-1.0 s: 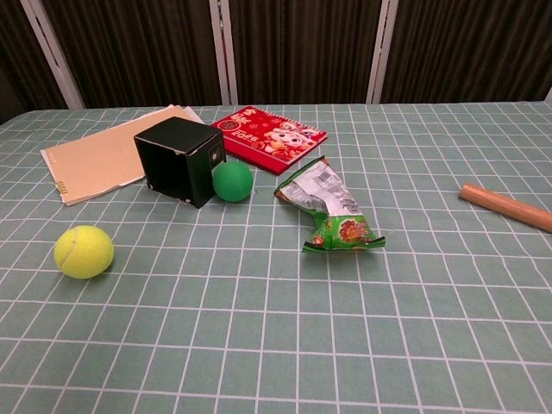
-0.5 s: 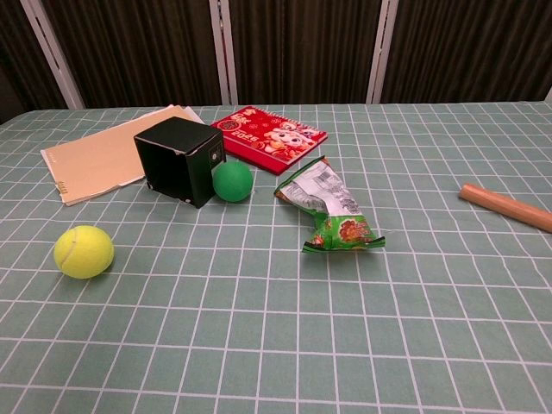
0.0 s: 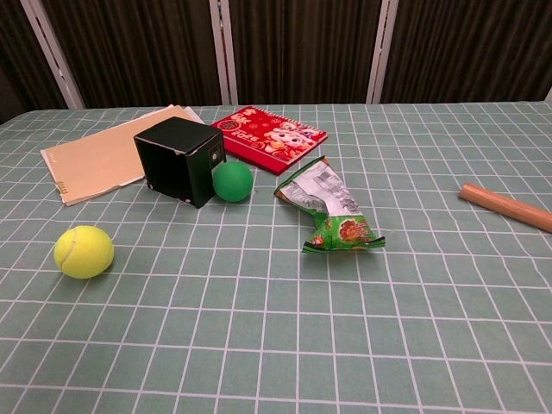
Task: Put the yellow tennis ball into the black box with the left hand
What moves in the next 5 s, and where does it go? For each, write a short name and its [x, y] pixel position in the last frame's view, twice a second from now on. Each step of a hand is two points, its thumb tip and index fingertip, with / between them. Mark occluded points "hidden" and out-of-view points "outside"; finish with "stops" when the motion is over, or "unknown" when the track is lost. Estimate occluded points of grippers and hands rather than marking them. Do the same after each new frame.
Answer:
yellow tennis ball: [84, 252] [84, 252] [84, 251] [93, 242] [104, 229] [122, 218] [143, 206] [158, 195] [170, 185] [173, 176] [177, 170]
left robot hand: outside [20, 323]/[22, 318] [40, 315]/[44, 310] [58, 302]/[63, 295] [70, 285]/[81, 275] [85, 269]/[99, 258] [102, 257]/[122, 242] [110, 251]/[142, 223] [116, 251]/[159, 208] [125, 250]/[172, 198] [128, 240]/[180, 195]

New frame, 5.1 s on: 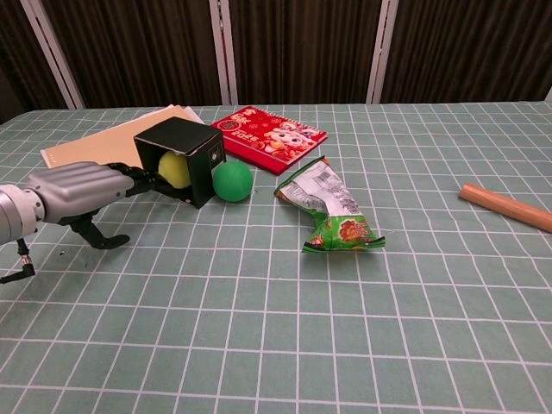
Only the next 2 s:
left robot hand: [129, 238]/[181, 195] [141, 223]/[181, 171] [98, 240]/[146, 174] [46, 255]/[102, 171] outside

